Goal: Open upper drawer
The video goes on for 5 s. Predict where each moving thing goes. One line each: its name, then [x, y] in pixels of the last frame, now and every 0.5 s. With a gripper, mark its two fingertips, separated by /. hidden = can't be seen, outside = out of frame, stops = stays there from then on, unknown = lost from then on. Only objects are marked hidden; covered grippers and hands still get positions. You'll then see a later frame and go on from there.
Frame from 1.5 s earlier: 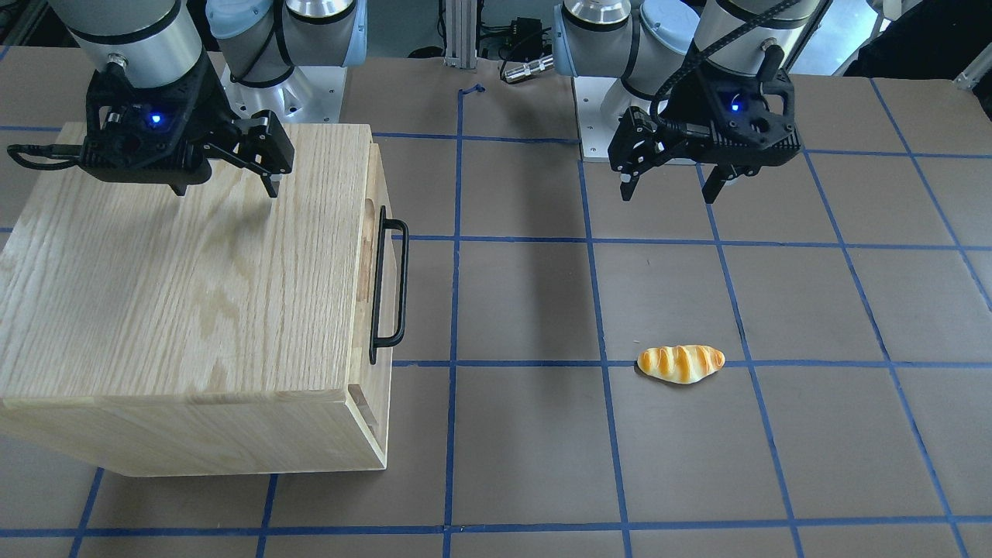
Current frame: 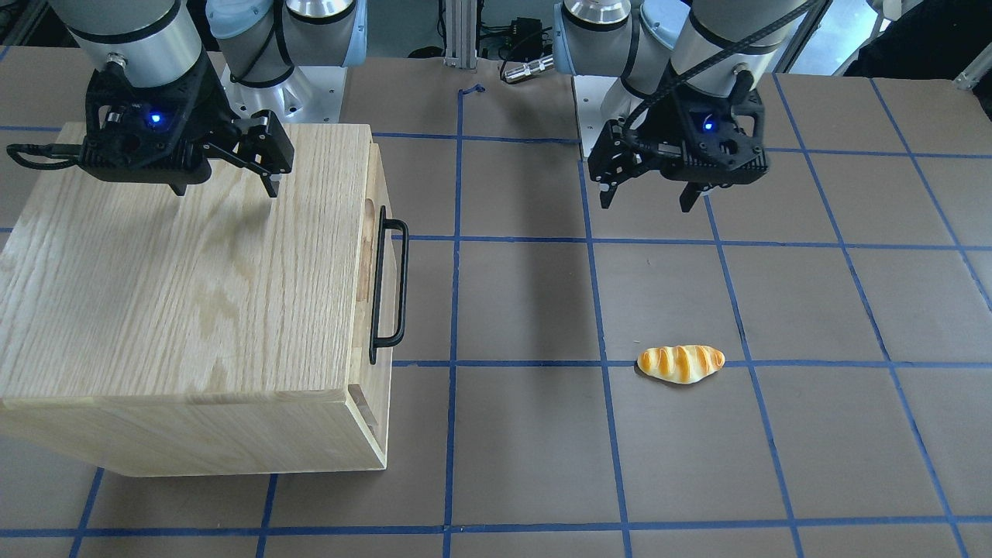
upper wooden drawer with black handle: [274, 285] [274, 285] [274, 285] [289, 285] [312, 285] [336, 285] [379, 285] [424, 285] [468, 285] stops
right gripper: [605, 208]/[685, 211] [519, 235]/[597, 243] [434, 262]/[509, 275] [414, 277]/[488, 292] [438, 284]/[511, 299] [462, 291]/[535, 305] [514, 292]/[586, 302] [568, 292]/[639, 298] [622, 293]/[693, 295] [633, 258]/[708, 258] [643, 223]/[724, 222]

